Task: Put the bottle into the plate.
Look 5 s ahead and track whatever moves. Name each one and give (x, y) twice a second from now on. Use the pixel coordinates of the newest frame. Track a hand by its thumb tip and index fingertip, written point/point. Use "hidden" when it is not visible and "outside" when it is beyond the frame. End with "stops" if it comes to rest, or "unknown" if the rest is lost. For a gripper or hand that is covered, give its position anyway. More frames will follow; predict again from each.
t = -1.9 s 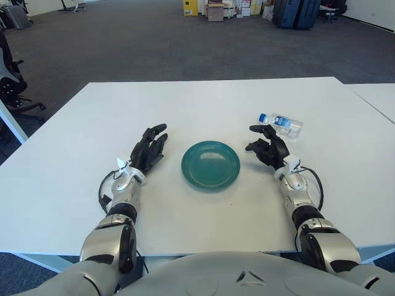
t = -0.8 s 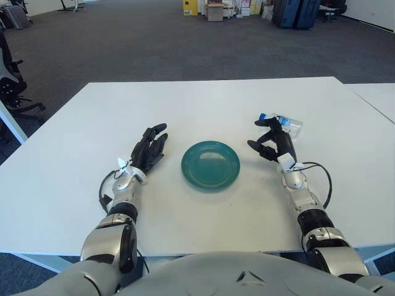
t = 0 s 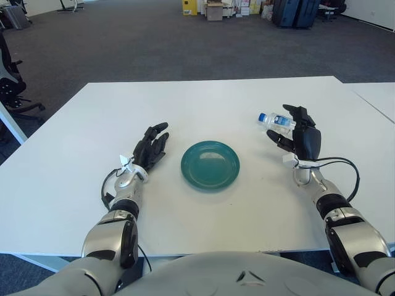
clear plastic bottle with blue cap: (282, 125) (282, 125) (282, 125) (282, 125) (284, 125) (285, 126) (284, 126) (284, 127) (284, 134) stops
left robot hand: (168, 134)/(167, 124) (169, 133)/(169, 123) (171, 132)/(170, 122) stops
right robot hand: (268, 131)/(283, 105) (271, 112)/(286, 85) (265, 105)/(278, 75) (261, 118)/(272, 91) (261, 133)/(271, 107) (260, 138)/(272, 112) (260, 137)/(271, 113) (260, 139)/(270, 113) (265, 147)/(269, 124) stops

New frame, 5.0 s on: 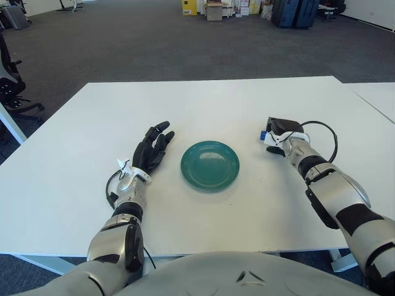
clear plastic bottle with blue cap: (283, 136) (255, 124) (233, 106) (227, 110) (221, 125) (218, 137) (215, 144) (212, 150) (209, 155) stops
right robot hand: (267, 149)/(267, 127) (240, 138)/(236, 117) (221, 124)/(212, 103) (218, 128)/(206, 108) (215, 144)/(200, 126) (214, 156)/(198, 138) (210, 162)/(194, 142) (205, 167)/(189, 144) (200, 173)/(184, 146) (198, 172)/(179, 141) (206, 151)/(189, 113)

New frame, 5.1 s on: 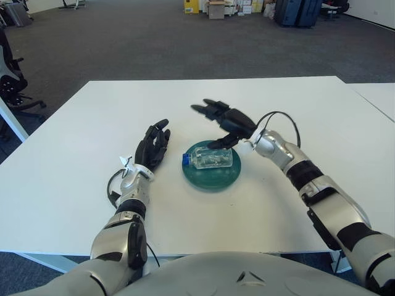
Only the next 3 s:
right robot hand: (208, 146)/(191, 106) (238, 107)/(242, 73) (250, 114)/(253, 99) (243, 122)/(247, 111) (246, 128)/(251, 117) stops

